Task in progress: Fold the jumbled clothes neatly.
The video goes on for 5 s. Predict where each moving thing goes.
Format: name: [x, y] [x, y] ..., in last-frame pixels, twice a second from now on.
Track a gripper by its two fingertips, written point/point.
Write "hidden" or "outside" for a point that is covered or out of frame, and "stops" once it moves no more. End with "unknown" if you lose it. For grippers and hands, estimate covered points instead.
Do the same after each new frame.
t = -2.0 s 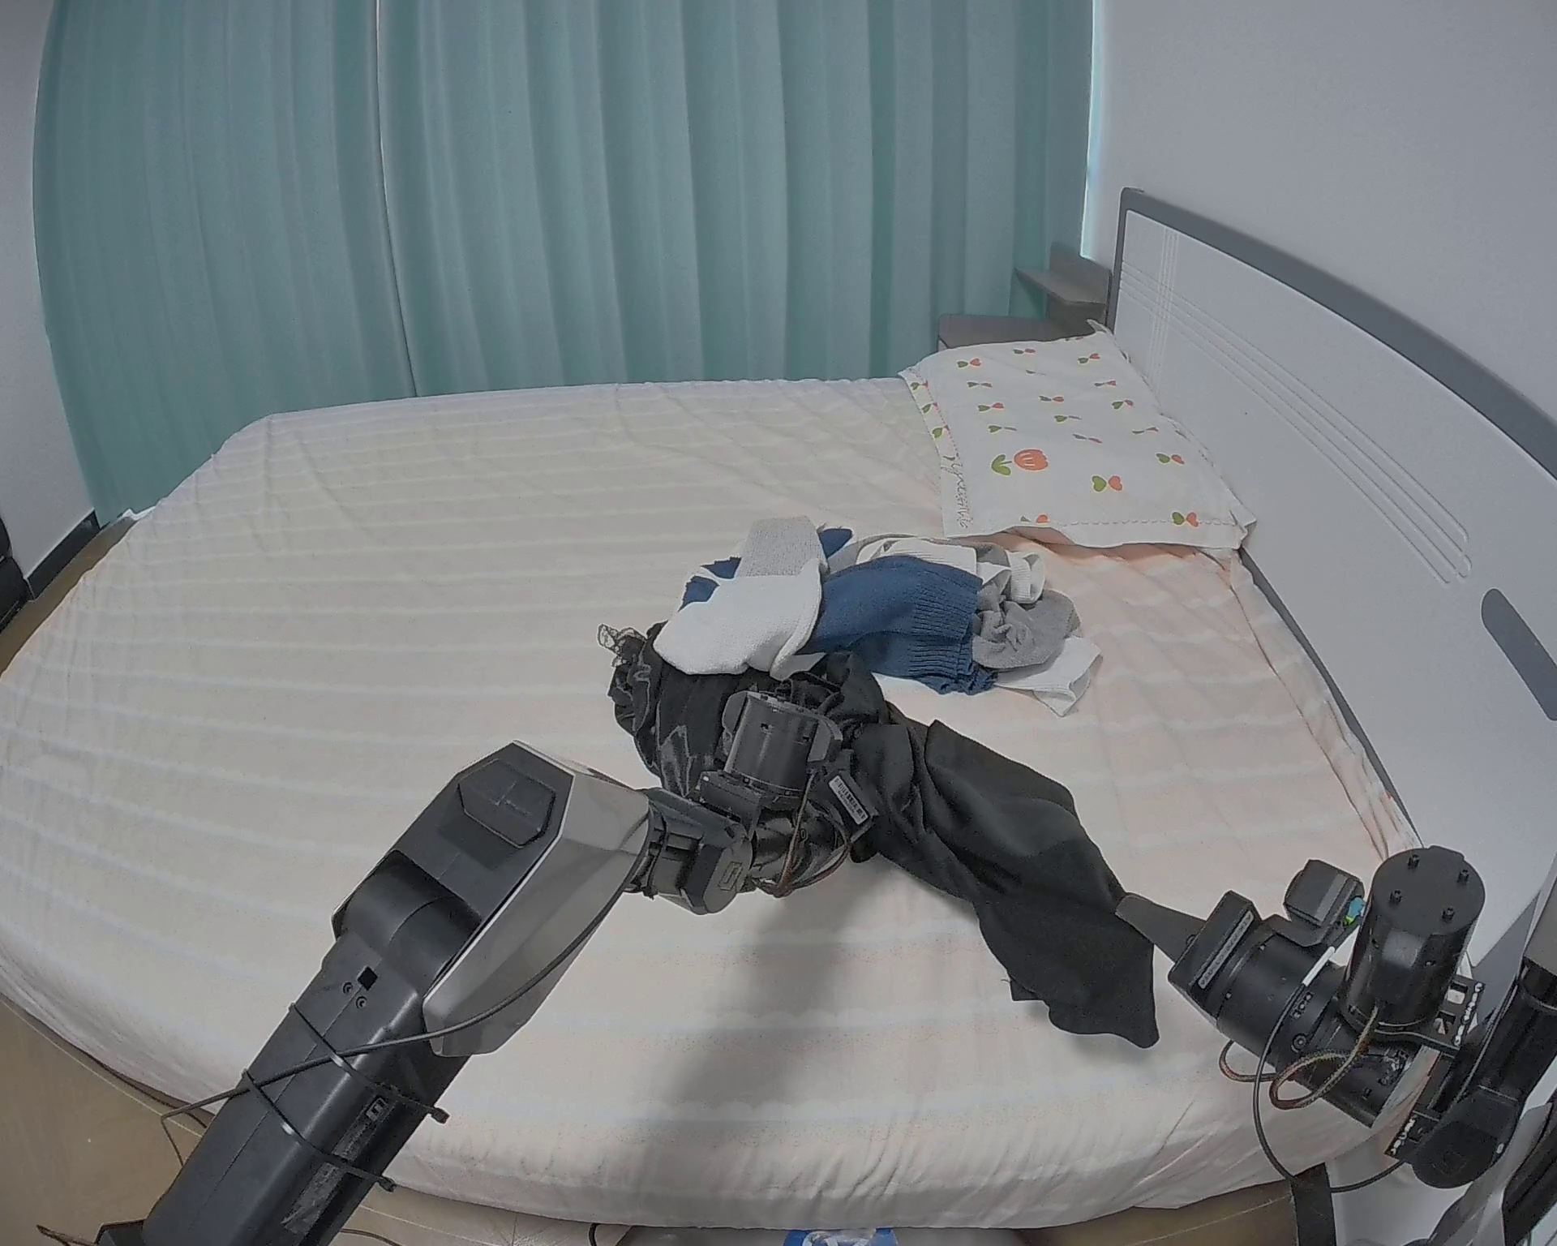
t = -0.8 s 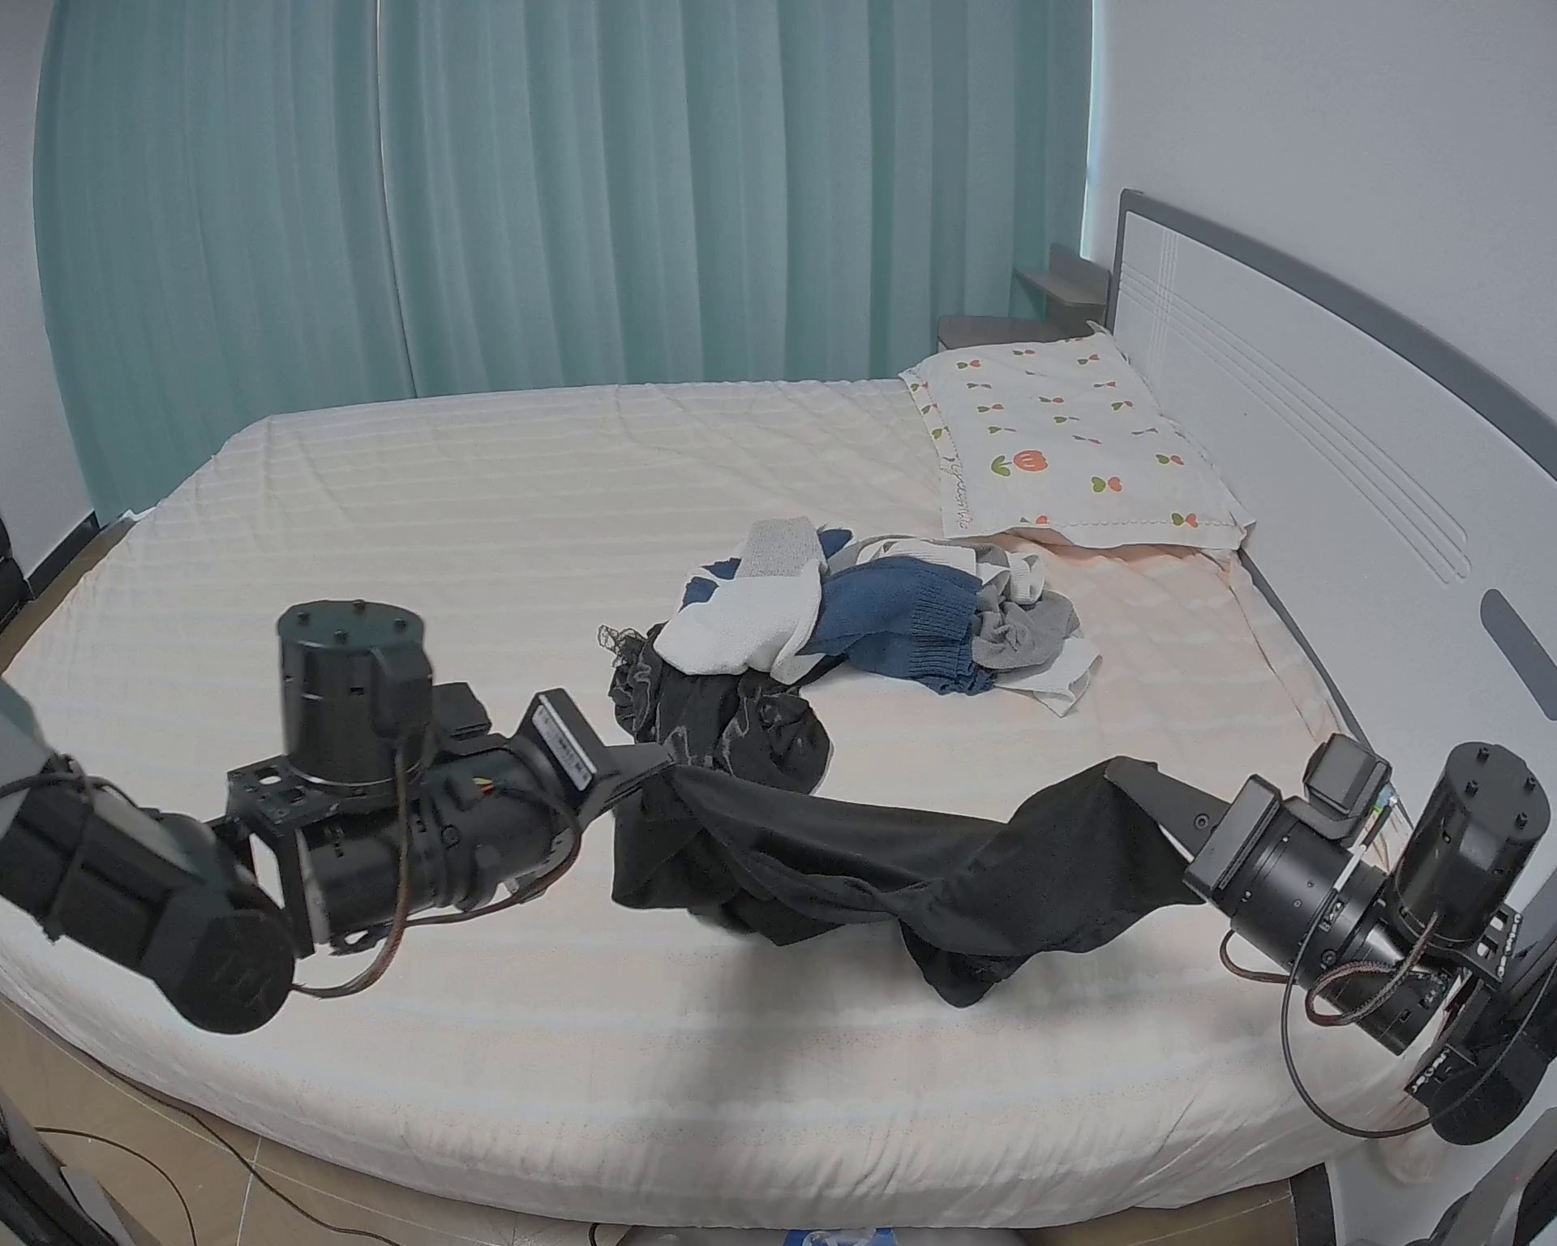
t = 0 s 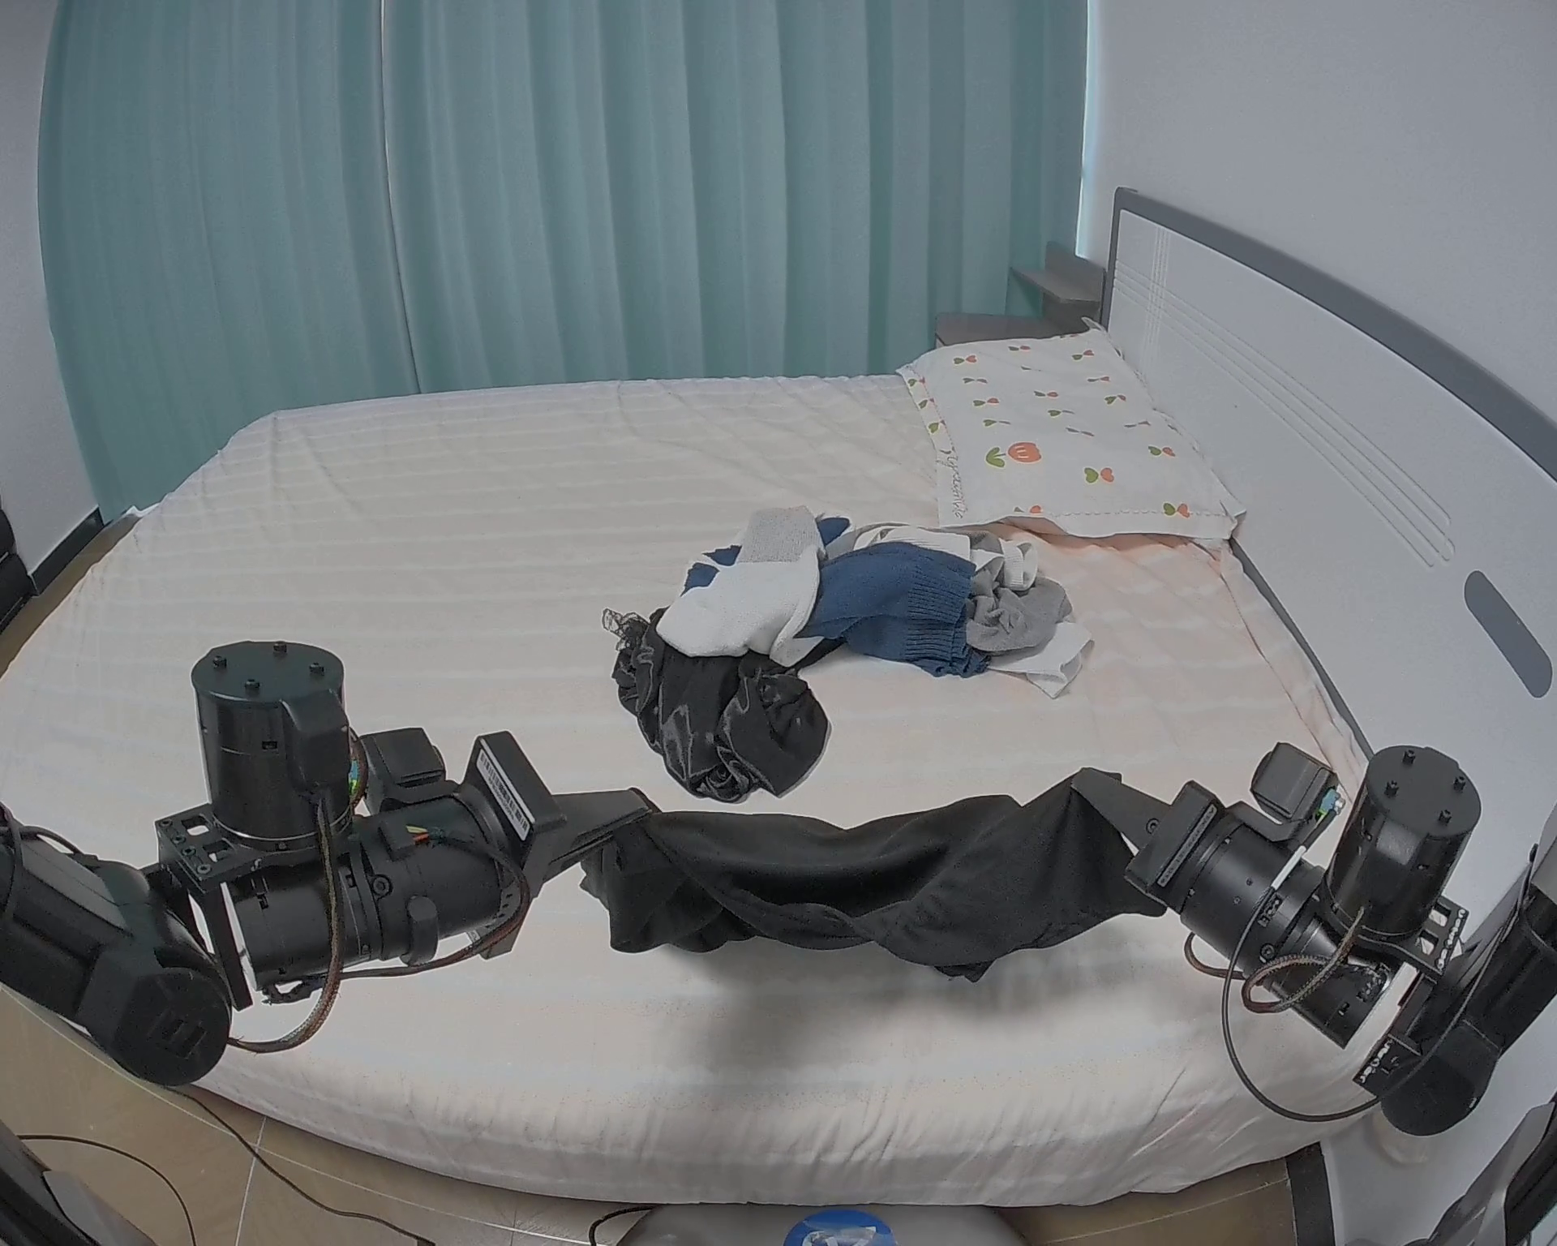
black T-shirt: [876, 881] [873, 874] [876, 866] [900, 870] [909, 880] [905, 897] [900, 914] [891, 911] [876, 876] [850, 794] [825, 753]
robot's left gripper: [638, 811]/[642, 803] [634, 805]/[638, 797] [611, 774]/[615, 766] [603, 762]/[607, 754] [605, 772]/[608, 764] [587, 773]/[590, 765] [542, 773]/[545, 765] [530, 829]/[534, 821] [461, 761]/[464, 751] [363, 538]/[364, 526] [432, 586]/[435, 575]
robot's right gripper: [1088, 771]/[1092, 774] [1091, 751]/[1096, 754] [1104, 704]/[1108, 707] [1114, 675]/[1119, 679] [1109, 684]/[1113, 688] [1111, 668]/[1115, 672] [1098, 675]/[1102, 679] [1100, 738]/[1103, 741] [1250, 610]/[1249, 614] [1358, 221]/[1357, 230] [1160, 238]/[1162, 246]

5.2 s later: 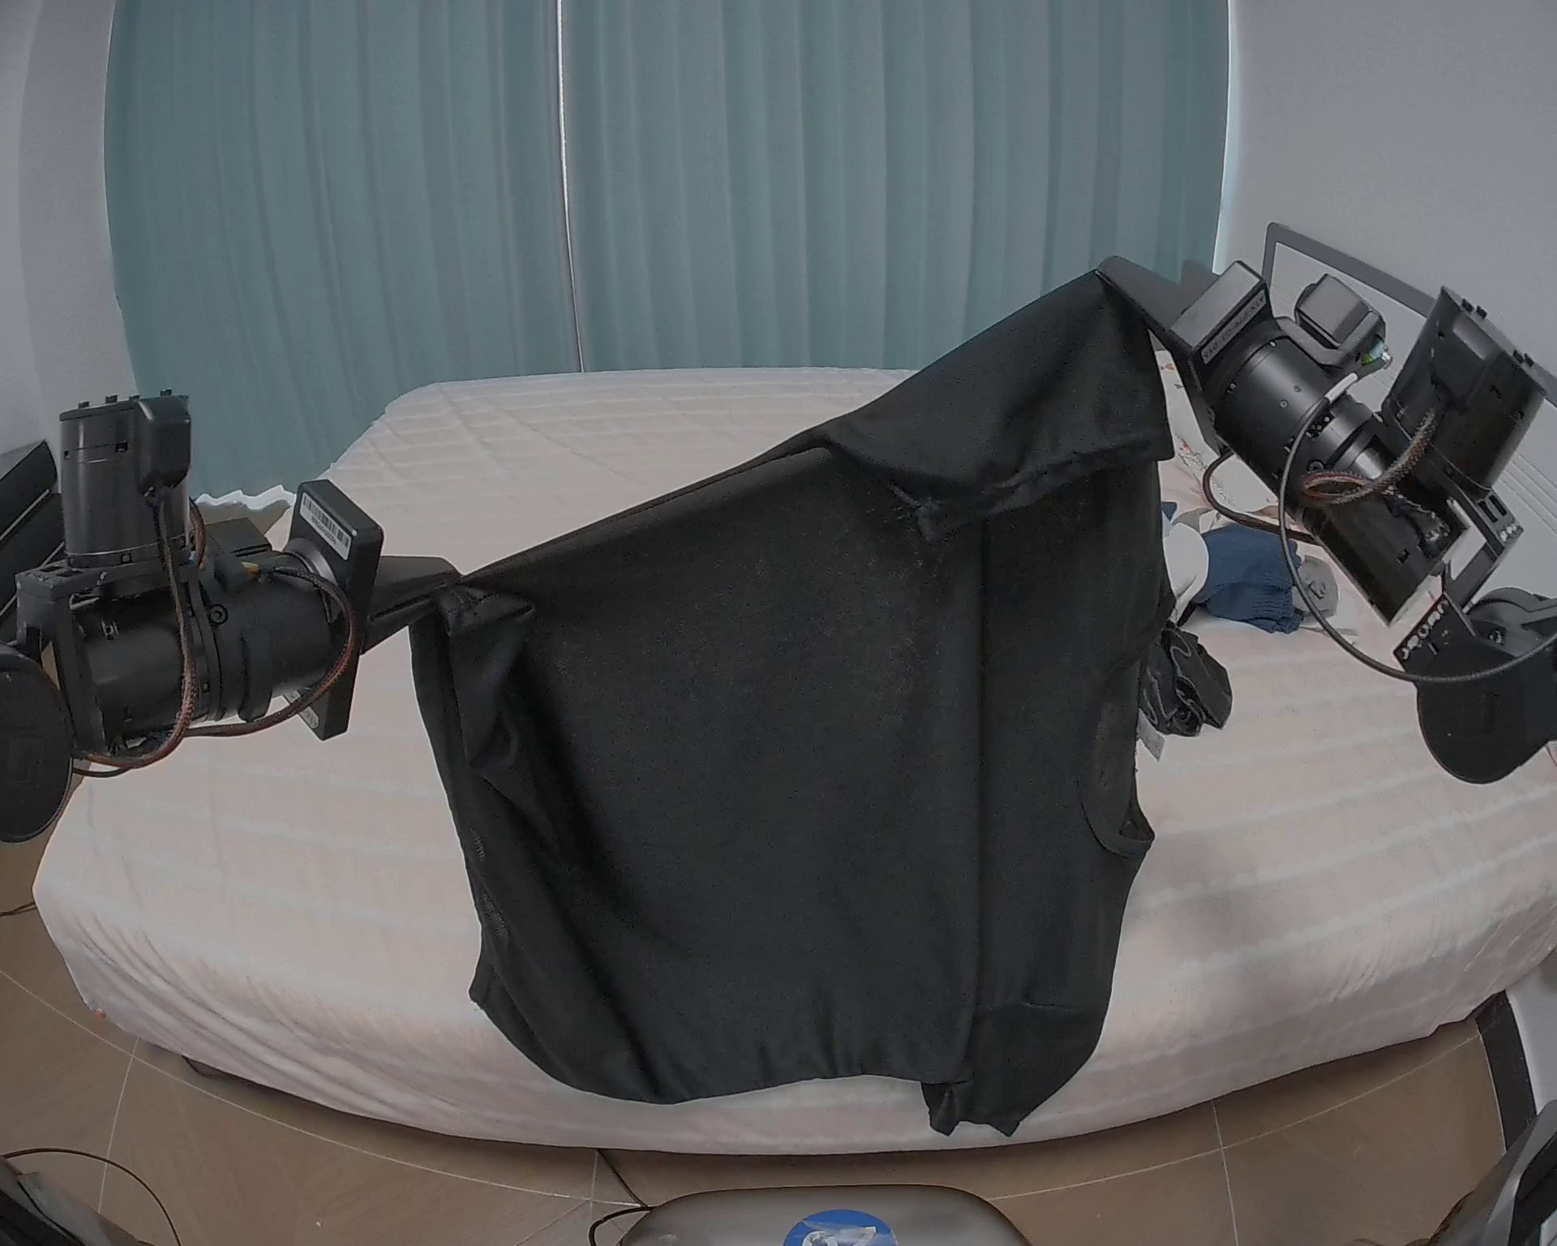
black T-shirt: [815, 747] [815, 811] [815, 874] [814, 925] [810, 929] [805, 932] [804, 915] stops
robot's left gripper: [448, 581]/[451, 571] [502, 603]/[505, 594] [547, 606]/[549, 598] [556, 690]/[578, 580] [506, 727]/[527, 622] [466, 880]/[491, 768] [460, 960]/[486, 845] [466, 995]/[491, 882] [475, 1003]/[502, 891] stops
robot's right gripper: [1119, 260]/[1122, 266] [1070, 326]/[1074, 331] [1023, 417]/[1027, 421] [974, 581]/[1049, 635] [1062, 714]/[1134, 766] [1099, 837]/[1168, 890] [1122, 901]/[1188, 955] [1098, 964]/[1166, 1020] [1091, 976]/[1161, 1030] [1085, 920]/[1153, 972] [1081, 938]/[1097, 947]

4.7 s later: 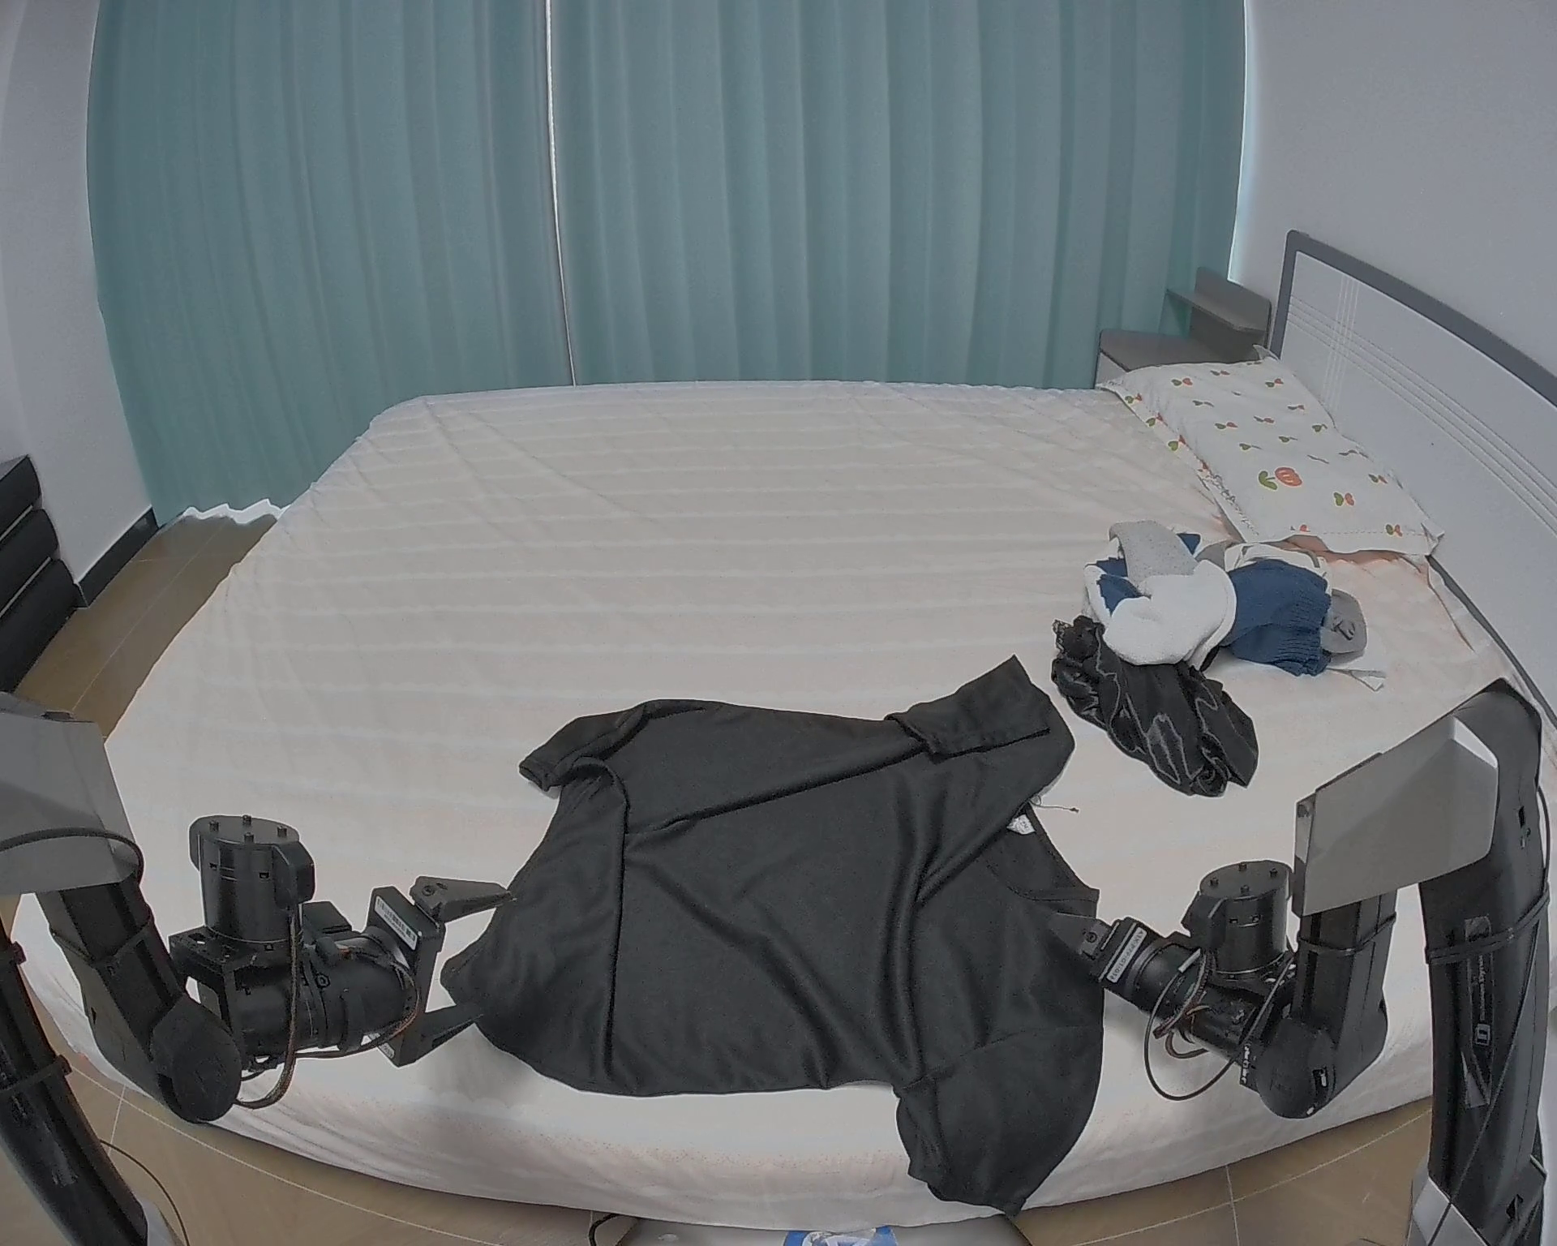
black T-shirt: [803, 910] [811, 912] [834, 915] [847, 917] [847, 917] [847, 917] [847, 917] [847, 917] [832, 921] [820, 927] [820, 927]
robot's left gripper: [481, 1006]/[509, 896] [478, 1012]/[507, 902] [475, 1017]/[505, 907] [465, 977]/[508, 880] [505, 913]/[586, 836] [448, 960]/[539, 906] [434, 976]/[516, 919] [478, 970]/[485, 966] [407, 1032]/[412, 1029] [371, 1059]/[378, 1055] [351, 1078]/[425, 1025]
robot's right gripper: [1060, 915]/[1132, 961] [1111, 961]/[1115, 963] [1200, 996]/[1203, 999] [1204, 955]/[1257, 998] [1180, 930]/[1249, 987] [1163, 940]/[1234, 995] [1158, 946]/[1230, 1000] [1156, 946]/[1228, 1001] [1156, 946]/[1228, 1001] [1156, 946]/[1228, 1001] [1149, 981]/[1221, 1032]

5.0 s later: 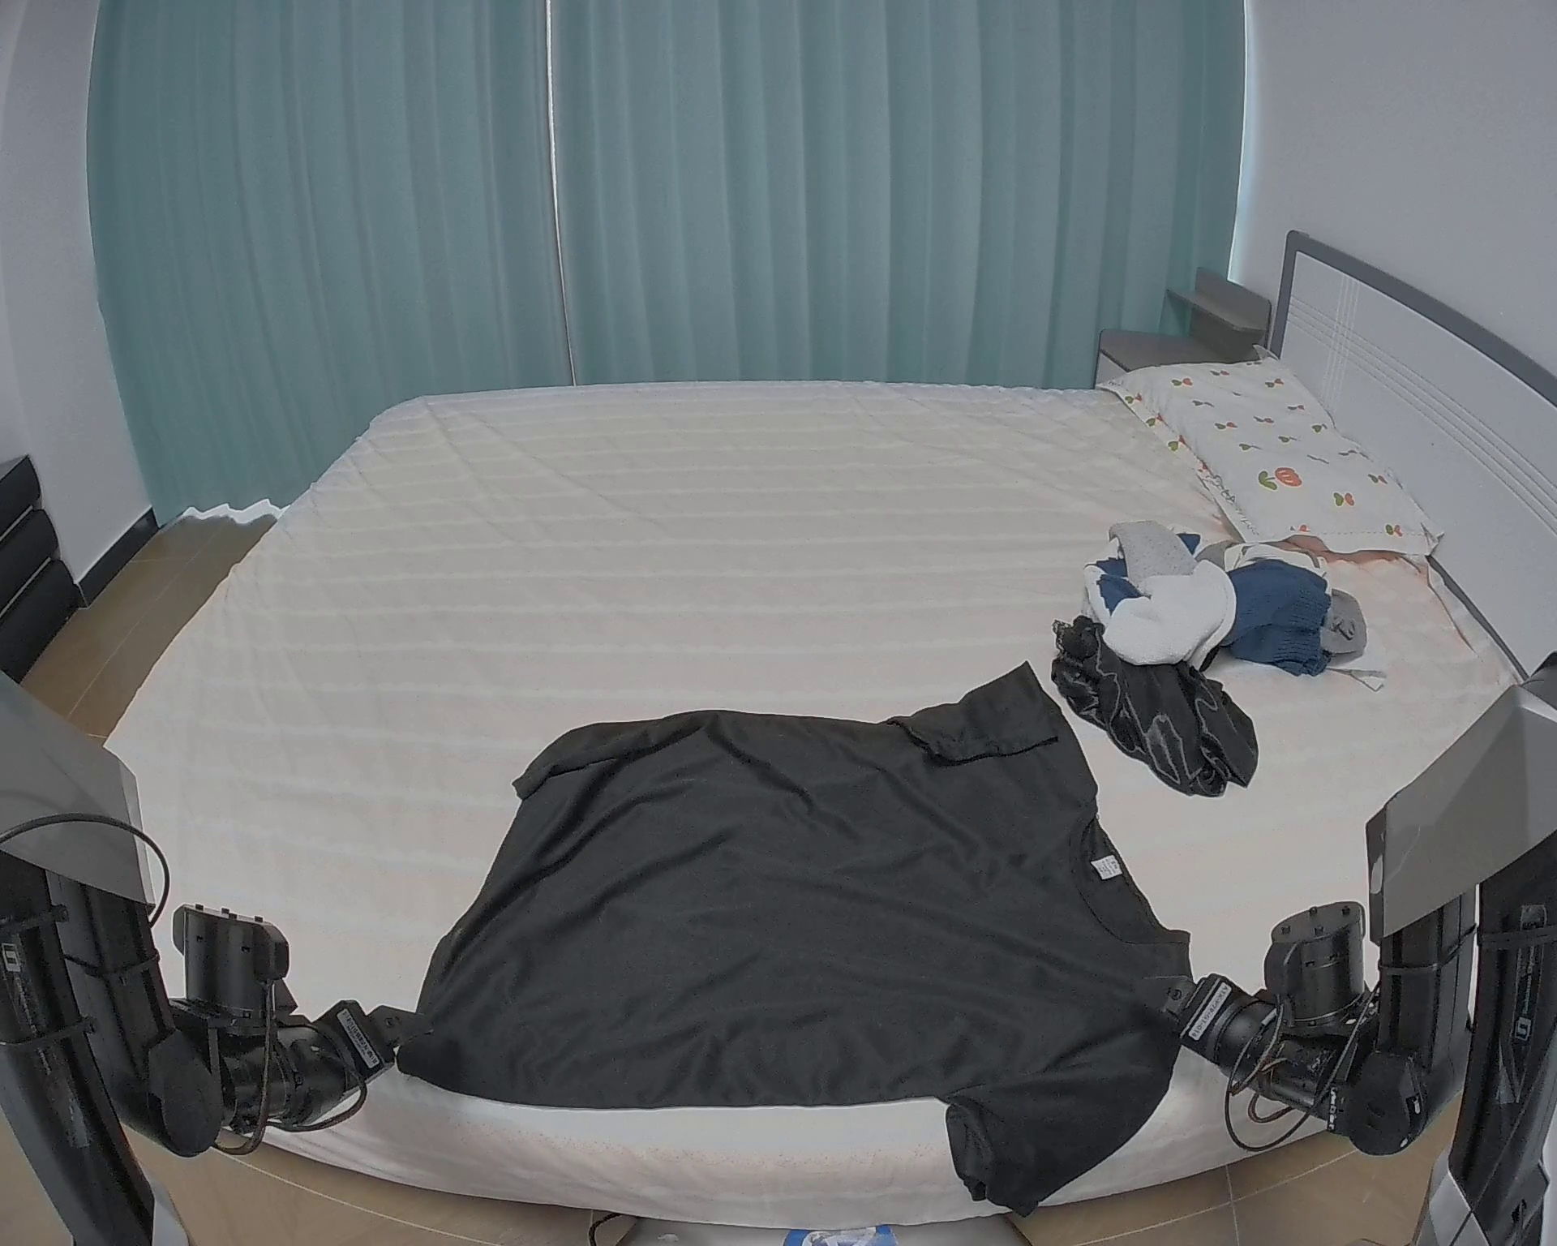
robot's left gripper: [351, 1078]/[425, 1025] [379, 1036]/[439, 966] [375, 1041]/[433, 971] [374, 1042]/[432, 971] [374, 1042]/[432, 972] [374, 1042]/[432, 971] [374, 1044]/[432, 974] [374, 1066]/[435, 998] [394, 1091]/[466, 1033] [421, 1088]/[509, 1046] [460, 1095]/[466, 1093]
robot's right gripper: [1149, 981]/[1221, 1032] [1157, 941]/[1216, 997] [1176, 917]/[1179, 920] [1138, 846]/[1195, 895] [1152, 952]/[1212, 997] [1113, 1029]/[1164, 1049] [1168, 1060]/[1173, 1061] [1211, 1103]/[1216, 1103] [1189, 1070]/[1269, 1073] [1184, 1032]/[1264, 1046] [1181, 1027]/[1261, 1044]

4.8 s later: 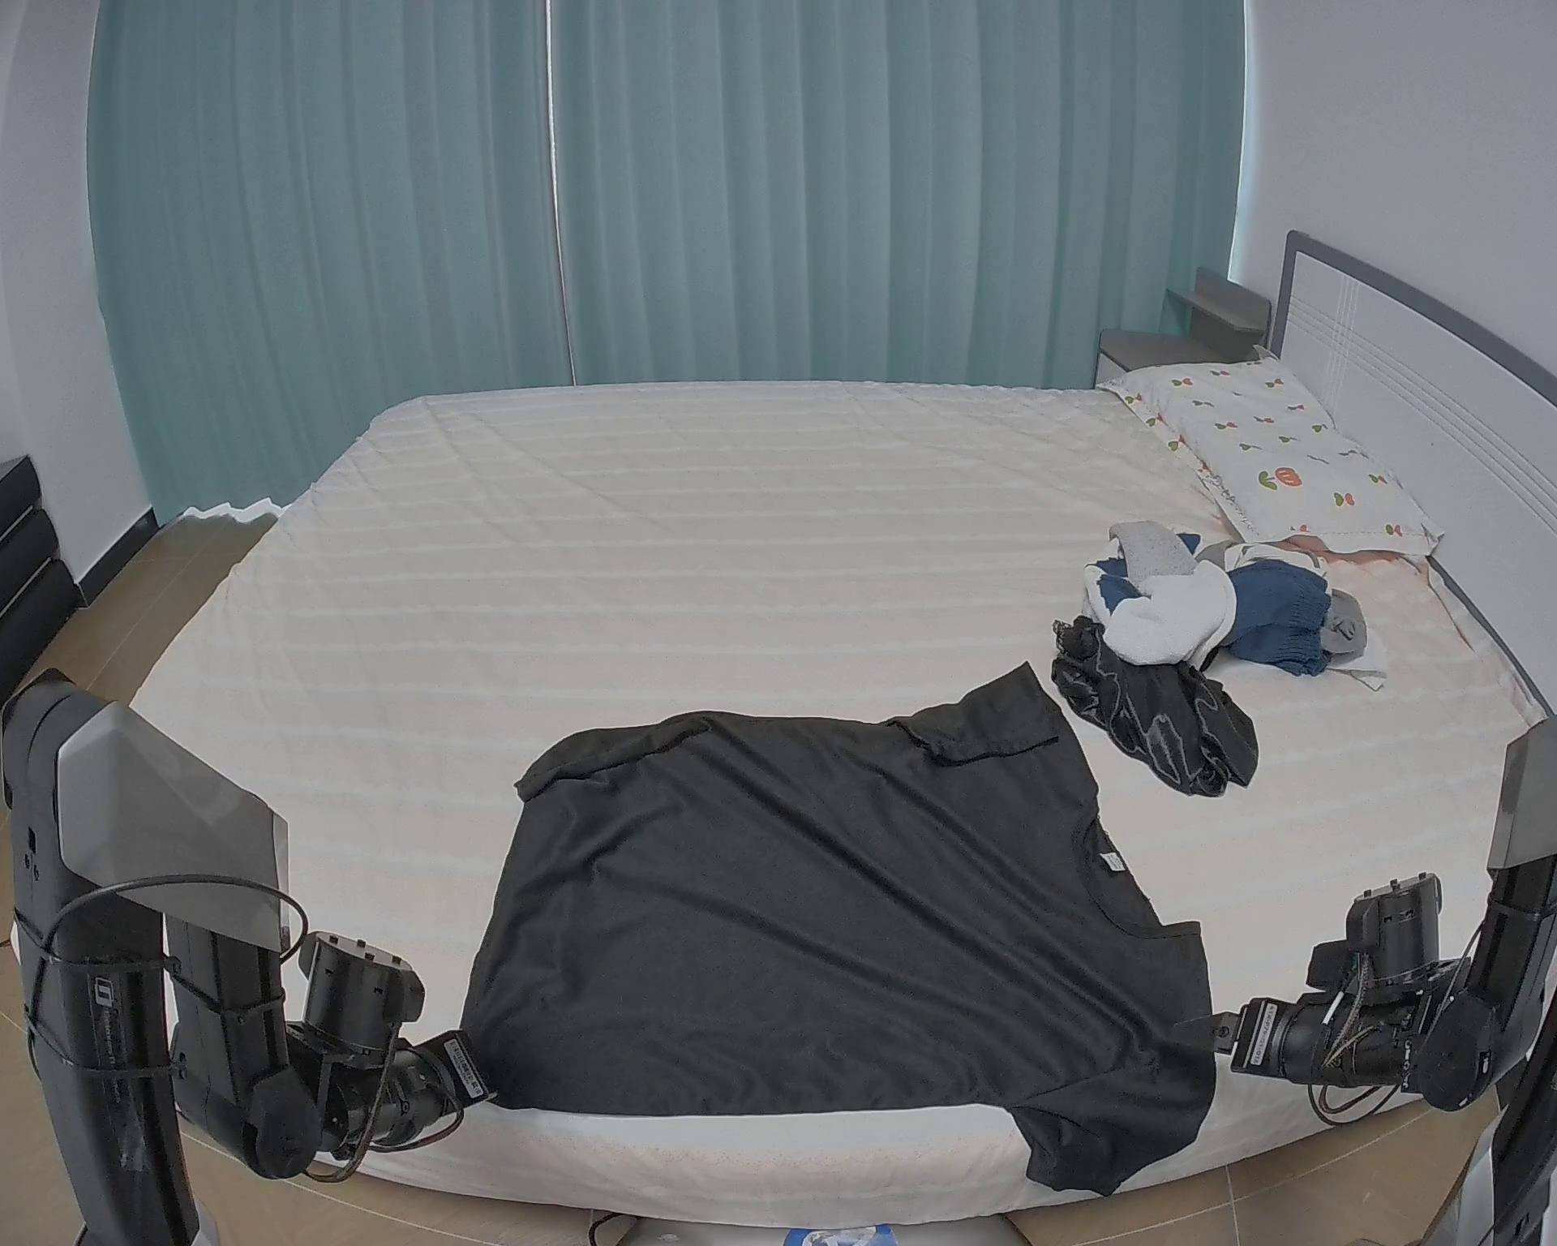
black T-shirt: [842, 927] [833, 936] [825, 944] [825, 944] [825, 944] [825, 944] [825, 944] [825, 944] [825, 944] [825, 944] [803, 939]
robot's left gripper: [465, 1078]/[482, 1070] [430, 1107]/[435, 1104] [407, 1141]/[421, 1137] [363, 1050]/[442, 999] [389, 947]/[461, 886] [460, 779]/[524, 705] [504, 806]/[570, 737] [498, 829]/[569, 766] [505, 833]/[575, 771] [528, 800]/[534, 795] [482, 762]/[486, 757]
robot's right gripper: [1179, 1026]/[1259, 1044] [1181, 1039]/[1263, 1055] [1154, 1023]/[1236, 1046] [1146, 933]/[1196, 1001] [1141, 955]/[1185, 1030] [1138, 956]/[1181, 1033] stops

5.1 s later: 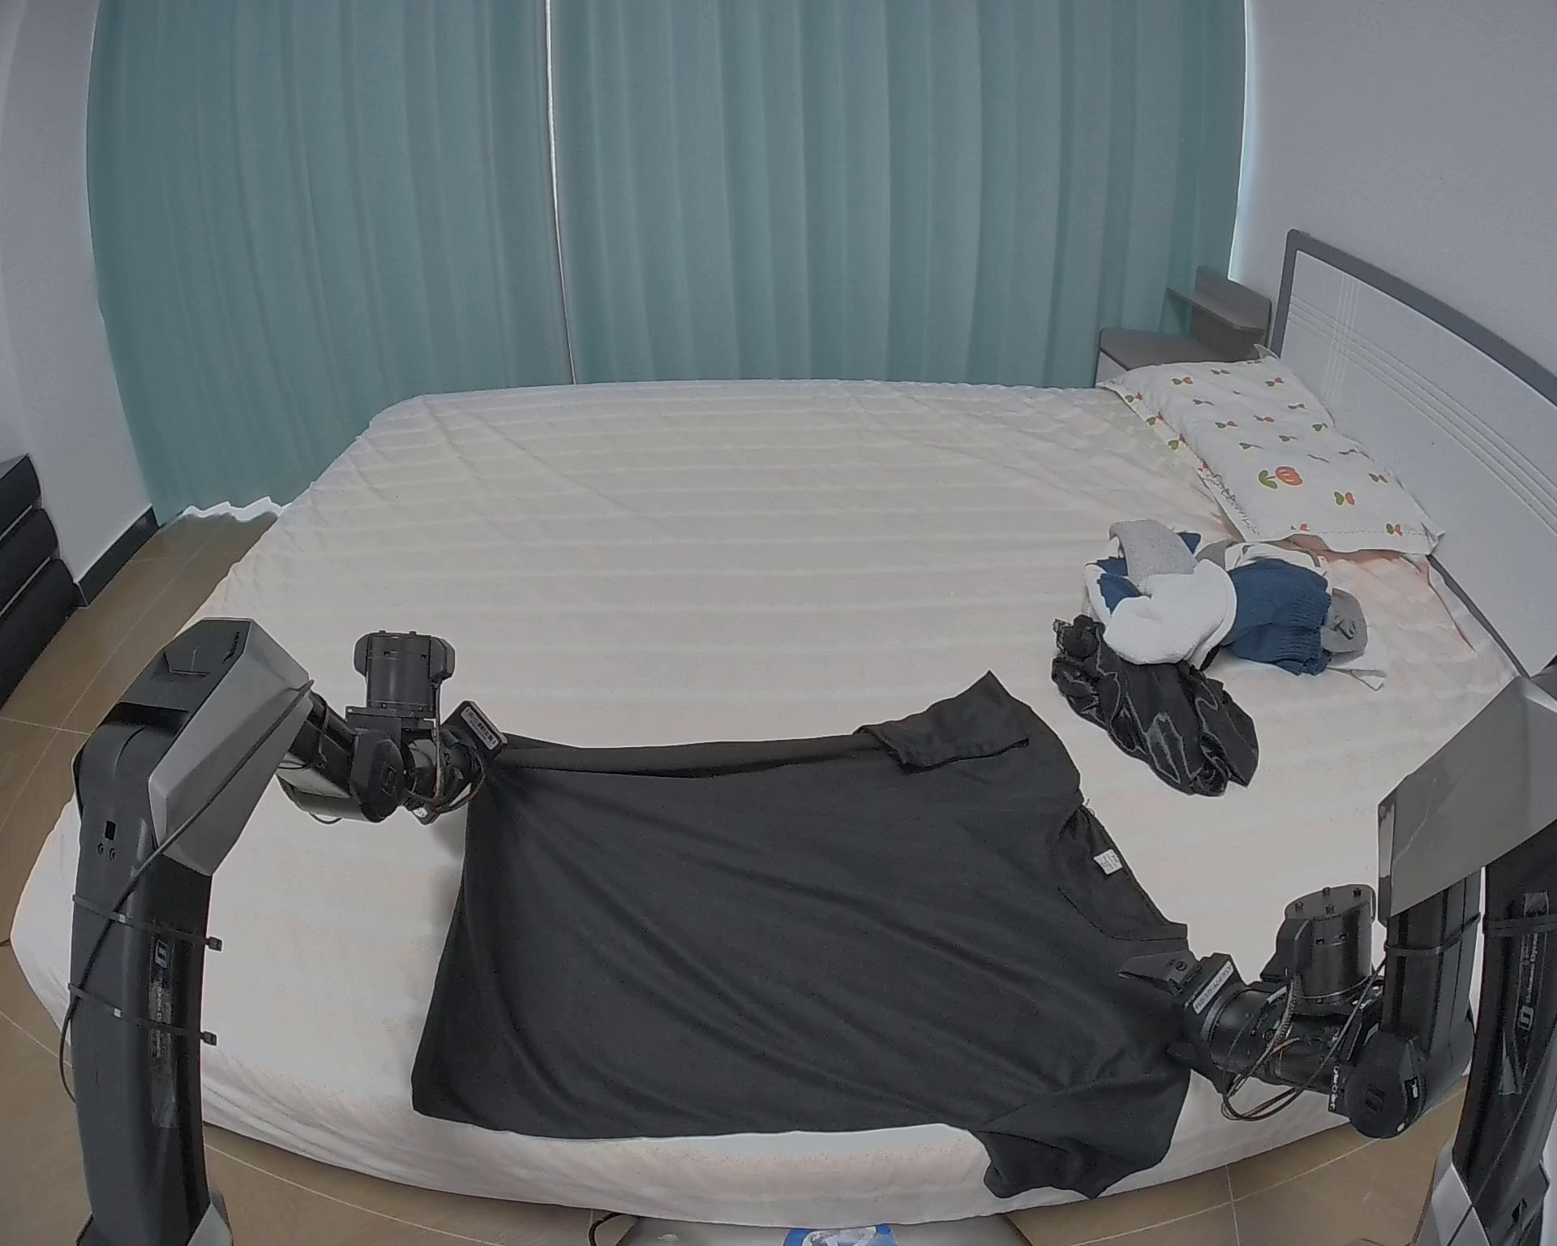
black T-shirt: [803, 939] [800, 939] [800, 939] [800, 939] [800, 944] [800, 976] stops
robot's left gripper: [477, 760]/[481, 755] [452, 781]/[498, 731] [455, 798]/[508, 725] [469, 801]/[514, 721] stops
robot's right gripper: [1130, 964]/[1174, 1041] [1134, 905]/[1173, 985] [1070, 801]/[1125, 874] [981, 685]/[1043, 758] [947, 697]/[1011, 764] [934, 714]/[1000, 778] [918, 723]/[984, 785] [911, 653]/[962, 726] [922, 586]/[982, 634] [935, 634]/[997, 680] [974, 681]/[1041, 729]

